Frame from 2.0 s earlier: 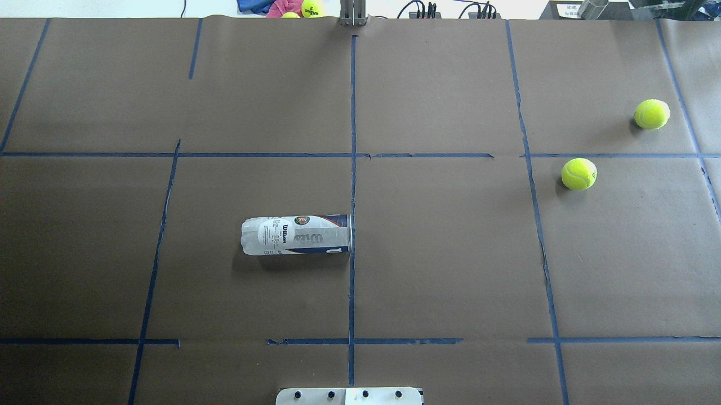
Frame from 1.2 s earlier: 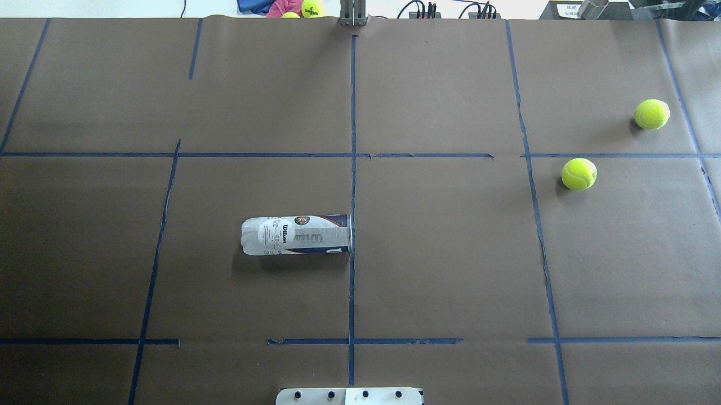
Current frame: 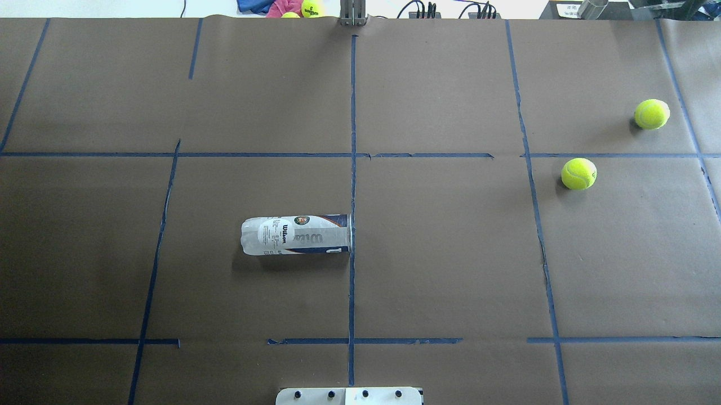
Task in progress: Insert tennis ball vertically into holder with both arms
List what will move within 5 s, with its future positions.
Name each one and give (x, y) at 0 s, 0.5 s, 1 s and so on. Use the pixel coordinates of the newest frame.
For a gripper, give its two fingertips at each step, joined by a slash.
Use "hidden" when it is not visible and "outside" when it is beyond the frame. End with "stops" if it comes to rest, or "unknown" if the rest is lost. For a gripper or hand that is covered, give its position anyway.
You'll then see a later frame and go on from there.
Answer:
robot's left gripper: outside (110, 52)/(133, 85) (239, 105)/(258, 143) (307, 159)/(324, 201) (326, 186)/(334, 234) (334, 209)/(337, 255) (336, 215)/(339, 259) (338, 217)/(341, 259) (338, 218)/(340, 259) (341, 219)/(343, 258) (344, 217)/(346, 255)

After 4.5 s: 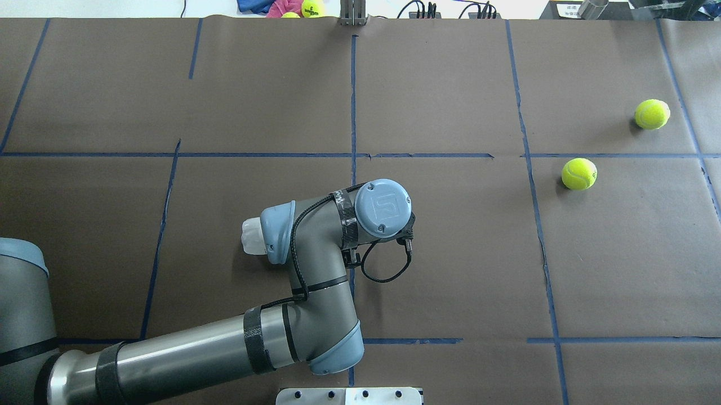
Wilson tennis ball can: (297, 235) (299, 230) (301, 225) (307, 206) (322, 175) (376, 155) (370, 152) (361, 154) (351, 165) (345, 173) (342, 177)
robot's left gripper: (341, 219)/(343, 258) (344, 216)/(346, 254) (353, 202)/(355, 240) (354, 181)/(358, 219) (370, 136)/(380, 177) (410, 106)/(428, 148) (398, 105)/(416, 148) (362, 116)/(377, 159) (348, 133)/(363, 172) (346, 141)/(361, 179) (345, 143)/(361, 183)

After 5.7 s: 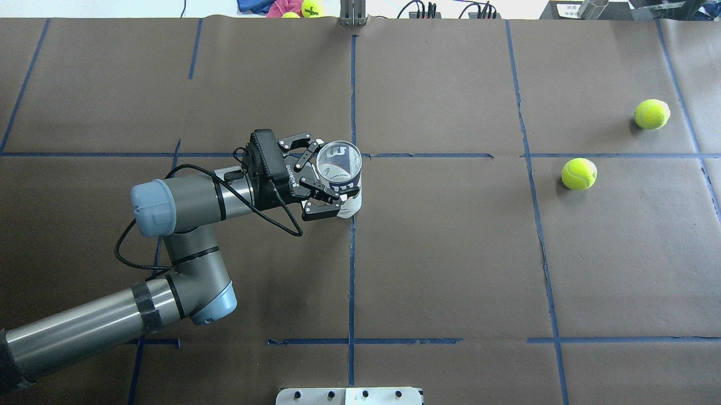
yellow tennis ball: (579, 173) (579, 173) (579, 173) (579, 173) (579, 173) (579, 173) (579, 174) (578, 174) (574, 171) (523, 146) (466, 121)
robot's right gripper: outside outside outside (696, 133)/outside (603, 134)/(640, 122) (573, 154)/(608, 140) (564, 169)/(597, 155) (559, 177)/(590, 162) (556, 174)/(578, 163) (516, 146)/(542, 141) (447, 117)/(480, 118)

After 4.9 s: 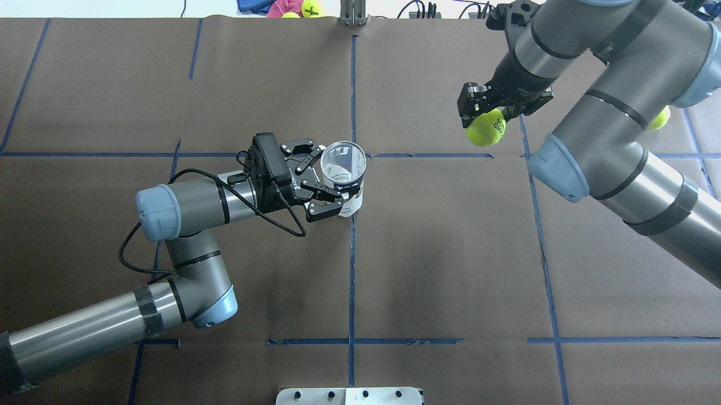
yellow tennis ball: (486, 127) (418, 117) (352, 126) (348, 163) (346, 190) (348, 193) stops
robot's right gripper: (466, 124)/(497, 123) (397, 107)/(434, 112) (331, 120)/(369, 127) (321, 135)/(360, 141) (313, 138)/(368, 146) (353, 135)/(406, 137) (466, 101)/(514, 92) (588, 72)/(628, 55) (634, 84)/(666, 65) (646, 107)/(677, 89) (641, 121)/(671, 102)

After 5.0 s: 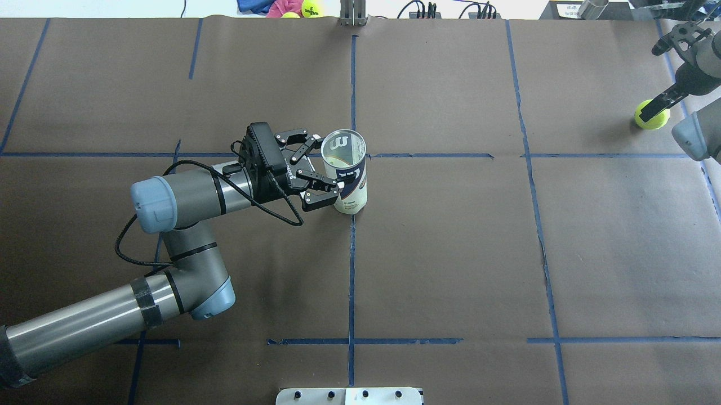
yellow tennis ball: (651, 114) (641, 103) (632, 93) (602, 91) (531, 110) (460, 129) (393, 141) (359, 136) (351, 151) (351, 172) (351, 177)
robot's right gripper: (640, 121)/(671, 102) (636, 130)/(665, 110) (632, 117)/(654, 103) (597, 91)/(621, 82) (530, 98)/(561, 94) (439, 132)/(476, 134) (365, 143)/(405, 146) (330, 136)/(368, 140) (329, 141)/(367, 144) (321, 143)/(375, 145) (327, 137)/(381, 137)

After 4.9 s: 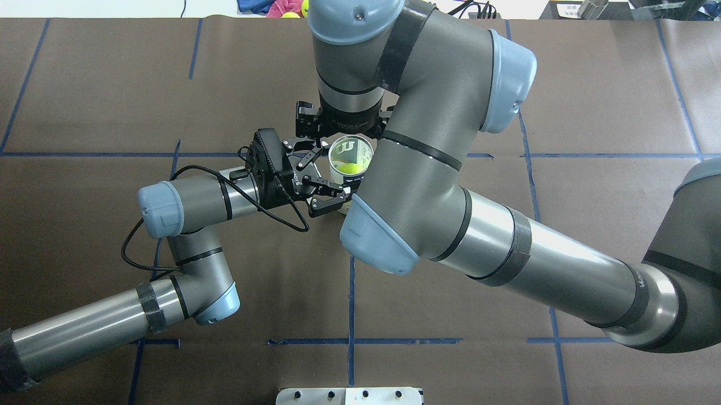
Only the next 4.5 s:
robot's left gripper: (350, 152)/(366, 186) (346, 140)/(364, 178) (343, 118)/(364, 159) (317, 79)/(342, 118) (250, 32)/(278, 65) (146, 7)/(179, 31) (59, 25)/(96, 43) outside outside outside
robot's right gripper: (323, 141)/(377, 143) (365, 115)/(418, 112) (452, 88)/(501, 78) (568, 72)/(611, 59) (687, 73)/outside outside outside outside stops

